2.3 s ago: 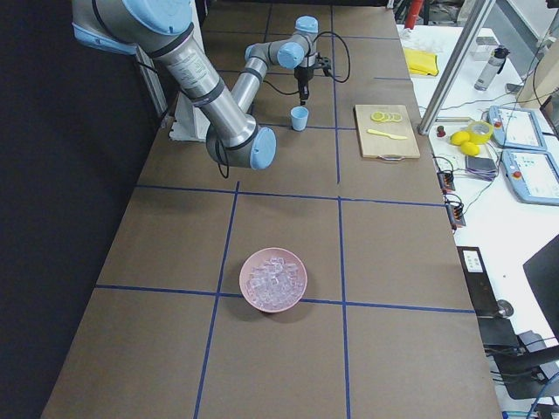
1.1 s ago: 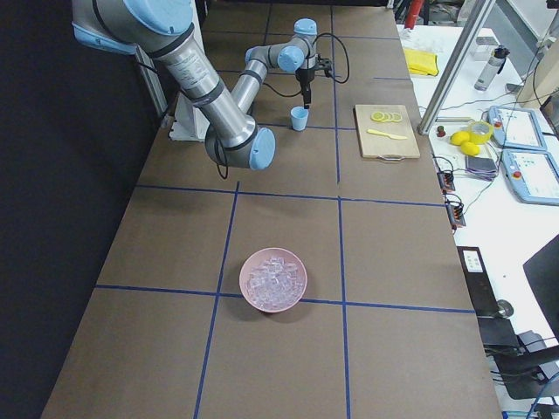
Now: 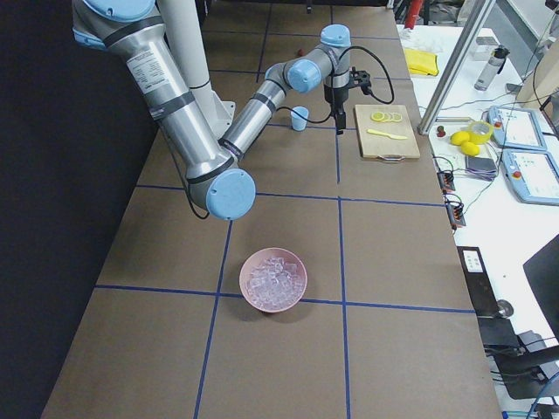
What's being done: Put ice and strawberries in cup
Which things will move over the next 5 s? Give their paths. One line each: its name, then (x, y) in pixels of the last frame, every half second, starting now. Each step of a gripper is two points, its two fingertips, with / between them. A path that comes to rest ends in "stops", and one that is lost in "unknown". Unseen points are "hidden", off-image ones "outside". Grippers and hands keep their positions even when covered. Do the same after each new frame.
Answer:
red strawberry: (300, 52) (300, 52) (300, 52) (300, 52) (300, 52) (299, 52) (299, 51) (301, 49) (305, 51) (309, 66) (307, 83)
robot's left gripper: (308, 5)/(308, 12) (304, 24)/(305, 31) (301, 38)/(302, 47) (302, 44)/(303, 53) (302, 46)/(303, 54) (301, 48)/(302, 55) (301, 51)/(301, 54) (300, 46)/(300, 49) (308, 46)/(309, 49) (309, 64)/(311, 67) (308, 85)/(310, 88)
robot's right gripper: (334, 116)/(339, 133) (344, 151)/(354, 170) (346, 174)/(356, 196) (345, 181)/(354, 204) (344, 182)/(354, 205) (344, 182)/(353, 205) (344, 182)/(353, 206) (343, 184)/(352, 207) (340, 197)/(349, 222) (340, 227)/(349, 255) (338, 246)/(346, 276)

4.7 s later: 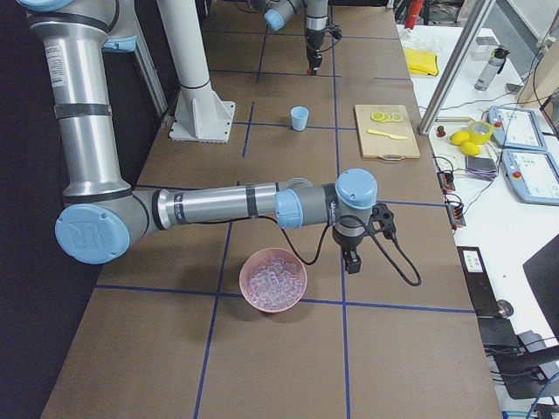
red strawberry: (310, 72) (304, 91) (303, 101) (302, 108) hidden hidden hidden hidden hidden hidden hidden
robot's left gripper: (311, 72)/(313, 74) (306, 91)/(307, 95) (305, 106)/(306, 109) (303, 108)/(305, 111) (299, 100)/(304, 109) (295, 80)/(299, 91) (312, 46)/(313, 58) (332, 8)/(331, 20) outside outside outside
robot's right gripper: (340, 238)/(348, 267) (337, 248)/(344, 278) (335, 250)/(341, 280) (336, 249)/(342, 279) (336, 249)/(342, 280) (334, 249)/(341, 279) (324, 265)/(329, 296) (318, 268)/(321, 300) (318, 267)/(321, 299) stops

